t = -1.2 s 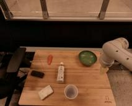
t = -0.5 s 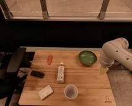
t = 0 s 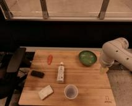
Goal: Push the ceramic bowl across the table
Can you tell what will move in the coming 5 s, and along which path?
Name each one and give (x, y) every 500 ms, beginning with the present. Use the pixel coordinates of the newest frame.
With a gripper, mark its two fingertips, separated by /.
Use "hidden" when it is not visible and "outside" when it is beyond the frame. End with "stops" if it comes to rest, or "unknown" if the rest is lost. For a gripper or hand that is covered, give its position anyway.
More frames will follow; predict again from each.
robot's right gripper: (101, 75)/(98, 63) (101, 75)/(98, 63) (101, 73)/(98, 63) (100, 71)/(98, 61) (100, 70)/(97, 60) (98, 66)/(97, 60) (96, 63)/(95, 59) (95, 61)/(94, 59) (95, 60)/(95, 59) (100, 59)/(100, 58) (101, 59)/(101, 58)

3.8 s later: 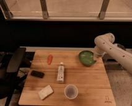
green ceramic bowl: (88, 58) (88, 58) (88, 58) (88, 58) (88, 58) (88, 58) (88, 58) (86, 58) (85, 58) (81, 57) (78, 56)
robot's right gripper: (94, 61)/(94, 59) (99, 60)/(99, 58) (102, 59)/(102, 58) (100, 59)/(99, 58) (97, 59)/(97, 57) (97, 59)/(97, 58) (100, 59)/(100, 58) (100, 62)/(100, 61) (95, 62)/(95, 61) (92, 62)/(91, 61) (87, 62)/(87, 60)

